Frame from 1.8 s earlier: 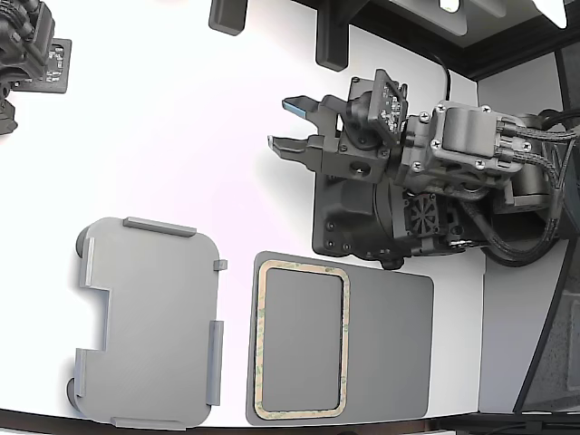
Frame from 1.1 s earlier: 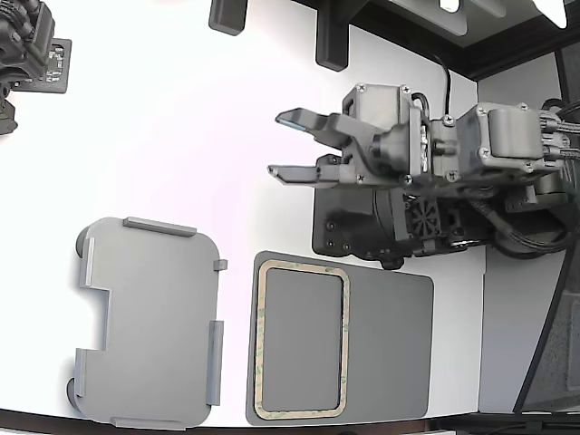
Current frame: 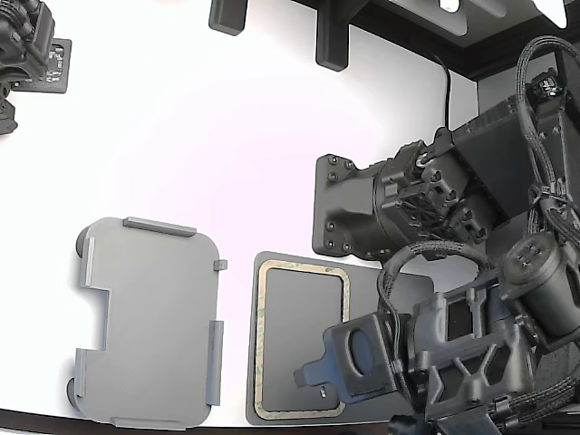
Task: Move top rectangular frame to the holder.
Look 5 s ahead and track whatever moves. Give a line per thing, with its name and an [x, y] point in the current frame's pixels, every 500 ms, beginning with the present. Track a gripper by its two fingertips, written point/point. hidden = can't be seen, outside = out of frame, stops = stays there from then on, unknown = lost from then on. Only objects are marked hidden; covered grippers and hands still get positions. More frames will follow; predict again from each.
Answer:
tan rectangular frame: [303, 340] [303, 340] [303, 340] [303, 340] [303, 340] [303, 340] [304, 339] [304, 344] [314, 397] [281, 413] [249, 413]
right gripper: [295, 377]/[320, 390] [269, 388]/[292, 395] [257, 391]/[281, 396] [253, 384]/[276, 390] [253, 381]/[273, 386] [253, 380]/[267, 383] [255, 378]/[264, 380] [255, 376]/[261, 379] [260, 402]/[266, 409] [237, 372]/[242, 384] [211, 342]/[214, 359]

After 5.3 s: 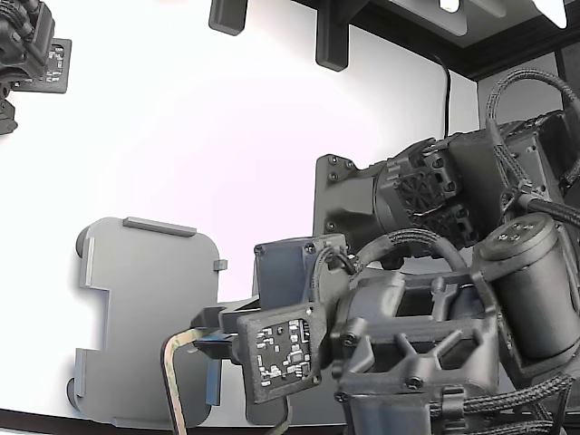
tan rectangular frame: [231, 398] [211, 402] [166, 360] [156, 332] [152, 321] [154, 324] [156, 325] [156, 323] [155, 322] [153, 323] [151, 323]
right gripper: [192, 325]/[195, 342] [187, 326]/[191, 309] [199, 301]/[206, 292] [202, 291]/[209, 288] [201, 286]/[208, 284] [199, 290]/[206, 287] [199, 291]/[207, 288] [201, 289]/[208, 287] [201, 288]/[210, 285] [198, 289]/[212, 285] [195, 290]/[214, 285]

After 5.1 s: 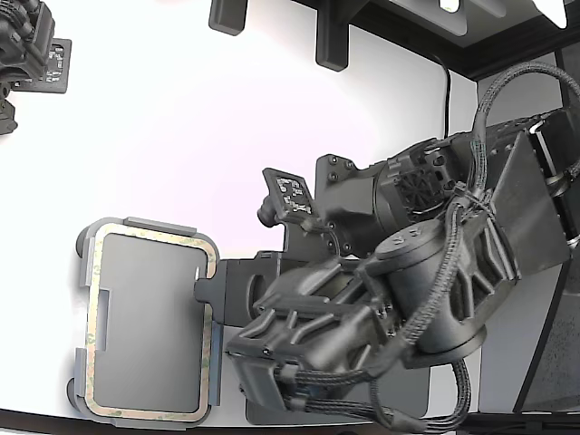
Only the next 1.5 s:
right gripper: [195, 290]/[214, 285] [209, 227]/[235, 210] [275, 133]/[285, 92] [266, 156]/[276, 114]

